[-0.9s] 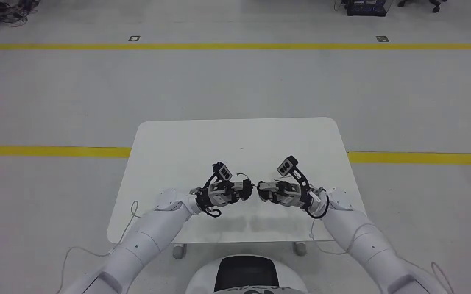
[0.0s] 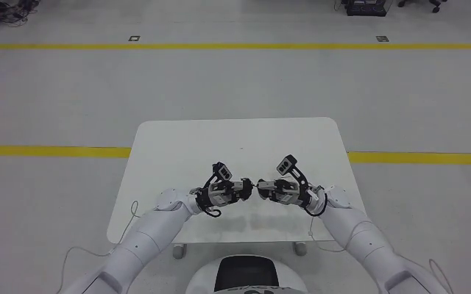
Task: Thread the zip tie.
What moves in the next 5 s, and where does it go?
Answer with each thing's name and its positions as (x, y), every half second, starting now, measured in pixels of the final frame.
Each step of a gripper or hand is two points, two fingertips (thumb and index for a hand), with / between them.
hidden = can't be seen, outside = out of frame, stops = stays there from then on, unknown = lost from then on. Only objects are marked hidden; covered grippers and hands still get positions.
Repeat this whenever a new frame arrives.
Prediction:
hand on the right: (258, 184)/(258, 186) (259, 184)/(259, 186) (261, 184)/(260, 185) (261, 183)/(260, 185) (261, 184)/(260, 185) (259, 185)/(259, 186) (257, 187)/(256, 188) (255, 190)/(255, 190) (254, 192)/(254, 192) (253, 193)/(253, 193) (266, 183)/(262, 188)
robot's right gripper: (257, 185)/(257, 186) (258, 185)/(257, 185) (259, 184)/(259, 184) (259, 184)/(258, 184) (259, 184)/(259, 184) (258, 185)/(257, 185) (256, 188)/(255, 188) (253, 191)/(253, 191) (252, 193)/(252, 193) stops

